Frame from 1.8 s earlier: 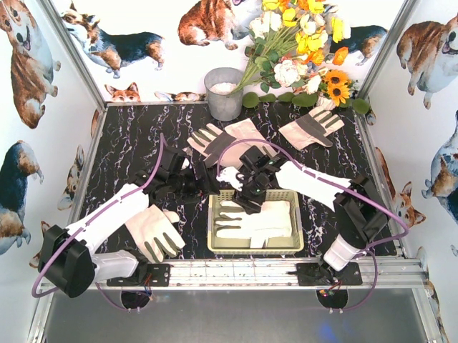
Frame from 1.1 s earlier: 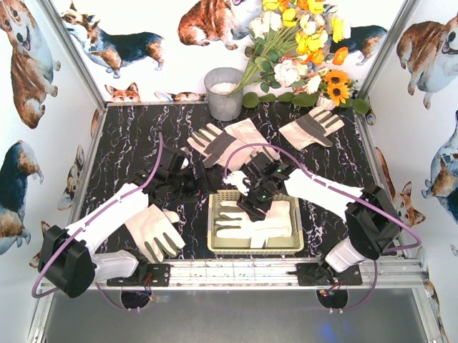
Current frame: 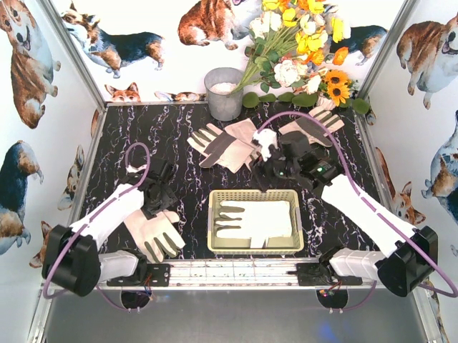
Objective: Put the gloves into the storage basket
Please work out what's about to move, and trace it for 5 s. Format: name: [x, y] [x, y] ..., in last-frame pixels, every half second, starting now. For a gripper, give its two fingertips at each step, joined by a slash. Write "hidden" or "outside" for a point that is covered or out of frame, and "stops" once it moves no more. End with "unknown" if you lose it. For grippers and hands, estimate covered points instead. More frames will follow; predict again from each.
cream and grey work glove: [153, 230] [156, 232] [175, 189] [204, 159] [227, 176] [237, 177] [237, 159] [246, 155] [245, 156] [244, 157] [215, 163]
robot's left gripper: [159, 213]/[172, 205] [162, 219]/[167, 216] [166, 185]/[166, 185] [206, 152]/[206, 152] [237, 168]/[237, 168] [241, 168]/[241, 168] [229, 148]/[232, 144] [212, 135]/[230, 139] [224, 143]/[246, 154] [230, 155]/[234, 157] [207, 158]/[207, 158]
robot's right gripper: [250, 182]/[261, 171] [254, 165]/[268, 159] [258, 150]/[273, 145] [254, 141]/[266, 133] [249, 144]/[256, 134] [248, 142]/[246, 137] [243, 137]/[243, 137] [243, 134]/[243, 134] [241, 135]/[241, 135] [242, 136]/[242, 136] [225, 144]/[225, 144]

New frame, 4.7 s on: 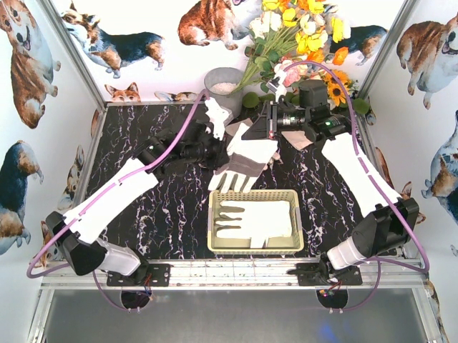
cream and grey work glove: [244, 158] [201, 165] [171, 195] [172, 195] [172, 190] [174, 190] [175, 187] [178, 176] stops
robot's left gripper: [229, 158]/[230, 158] [189, 158]/[189, 158] [168, 179]/[168, 179] [159, 163]/[170, 165] [168, 186]/[181, 180] [162, 185]/[174, 176] [161, 191]/[174, 184] [165, 176]/[179, 170] [152, 158]/[169, 149] [148, 168]/[165, 159] [152, 180]/[168, 170]
robot's right gripper: [241, 138]/[241, 138] [210, 151]/[210, 151] [185, 178]/[185, 178] [195, 179]/[195, 179] [194, 173]/[194, 173] [189, 174]/[200, 176] [203, 146]/[219, 146] [235, 142]/[249, 144] [243, 151]/[256, 154] [244, 145]/[255, 149] [246, 146]/[248, 146]

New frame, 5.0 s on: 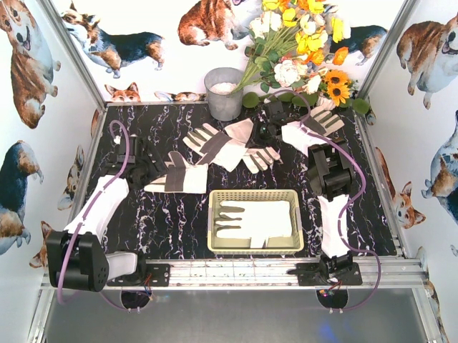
cream and grey work glove: [177, 177] [164, 183] [155, 187] [152, 187] [151, 187] [151, 189] [149, 186] [162, 177] [192, 149] [205, 141] [203, 135]
cream and grey work glove: [215, 146] [204, 155] [199, 162] stops
robot's left gripper: [152, 180]/[168, 170] [155, 184]/[171, 173] [151, 185]/[166, 173] [147, 182]/[161, 169] [149, 171]/[157, 158] [152, 170]/[156, 161] [146, 167]/[146, 167] [148, 154]/[148, 154] [185, 119]/[185, 119] [199, 113]/[199, 113] [197, 112]/[197, 112]
robot's right gripper: [246, 146]/[248, 146] [232, 158]/[233, 158] [227, 171]/[228, 171] [220, 177]/[229, 179] [221, 153]/[235, 153] [232, 149]/[246, 147] [238, 143]/[253, 142] [229, 138]/[243, 136] [212, 151]/[226, 143] [226, 149]/[226, 149] [228, 132]/[228, 132]

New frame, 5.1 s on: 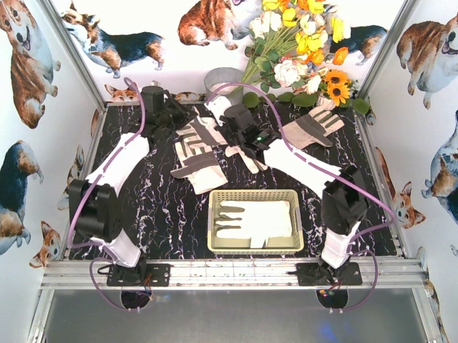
cream and grey work glove: [203, 134] [200, 147] [200, 154] [200, 160] [200, 165] stops
robot's left gripper: [198, 112]/[198, 112] [195, 125]/[195, 125] [187, 160]/[187, 160] [180, 171]/[186, 165] [177, 171]/[181, 168] [178, 175]/[180, 173] [180, 176]/[180, 175] [176, 170]/[176, 170] [172, 165]/[172, 165] [173, 167]/[173, 167] [175, 172]/[175, 172]
robot's right gripper: [228, 131]/[228, 131] [213, 140]/[213, 140] [207, 173]/[214, 160] [203, 159]/[215, 149] [214, 160]/[224, 159] [212, 163]/[221, 162] [215, 163]/[217, 163] [214, 161]/[214, 161] [212, 152]/[212, 152] [211, 149]/[211, 149] [213, 153]/[213, 153]

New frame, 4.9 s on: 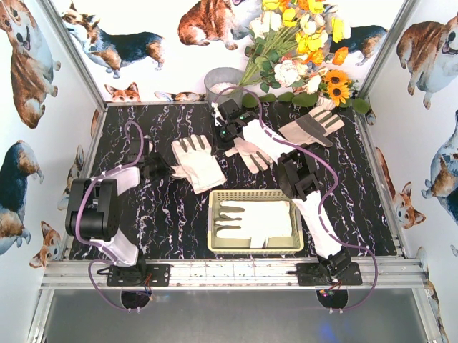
cream and grey work glove: [198, 163] [195, 165] [192, 166] [190, 168] [188, 169] [186, 170] [188, 170] [194, 159] [202, 134] [208, 138] [218, 135]
cream and grey work glove: [198, 164] [195, 166] [193, 168] [191, 169] [189, 170] [187, 171] [189, 171] [194, 160] [203, 136] [207, 140] [217, 138]
robot's left gripper: [175, 171]/[175, 171] [172, 173]/[175, 171] [163, 168]/[174, 161] [171, 166]/[182, 159] [174, 167]/[178, 166] [175, 169]/[176, 168] [173, 175]/[176, 174] [159, 165]/[171, 157] [175, 146]/[182, 136] [199, 137]/[201, 130] [212, 138]/[215, 132]
robot's right gripper: [213, 153]/[213, 153] [208, 153]/[216, 152] [206, 151]/[215, 151] [203, 151]/[213, 153] [201, 157]/[212, 161] [190, 164]/[200, 168] [190, 170]/[190, 170] [192, 158]/[193, 158] [201, 132]/[201, 132] [206, 136]/[207, 136] [216, 132]/[217, 132]

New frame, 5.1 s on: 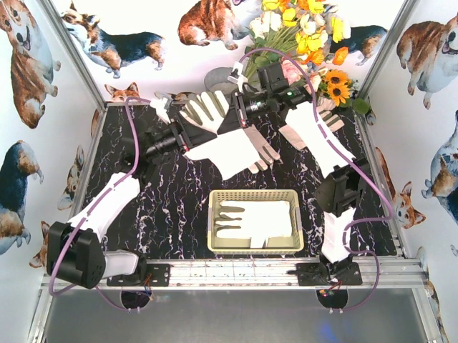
cream and grey work glove: [219, 135] [228, 137] [225, 127] [222, 106] [230, 103] [235, 106] [243, 127] [249, 159] [255, 194] [254, 202] [244, 191]
cream and grey work glove: [218, 137] [227, 139] [226, 130] [223, 111] [230, 107] [235, 109] [243, 129] [249, 162] [255, 196] [254, 204] [244, 193]
robot's left gripper: [213, 138]/[217, 133] [229, 146]/[229, 146] [224, 131]/[224, 131] [225, 108]/[225, 108] [232, 104]/[232, 104] [238, 105]/[238, 104] [223, 117]/[226, 107] [227, 147]/[230, 138] [229, 170]/[232, 162] [224, 178]/[232, 169] [233, 157]/[238, 157]
robot's right gripper: [217, 133]/[218, 133] [227, 138]/[227, 138] [228, 119]/[244, 117] [255, 105]/[265, 122] [253, 91]/[256, 110] [246, 106]/[246, 106] [249, 120]/[249, 121] [256, 161]/[256, 162] [265, 188]/[265, 188] [263, 192]/[263, 192] [249, 184]/[249, 185]

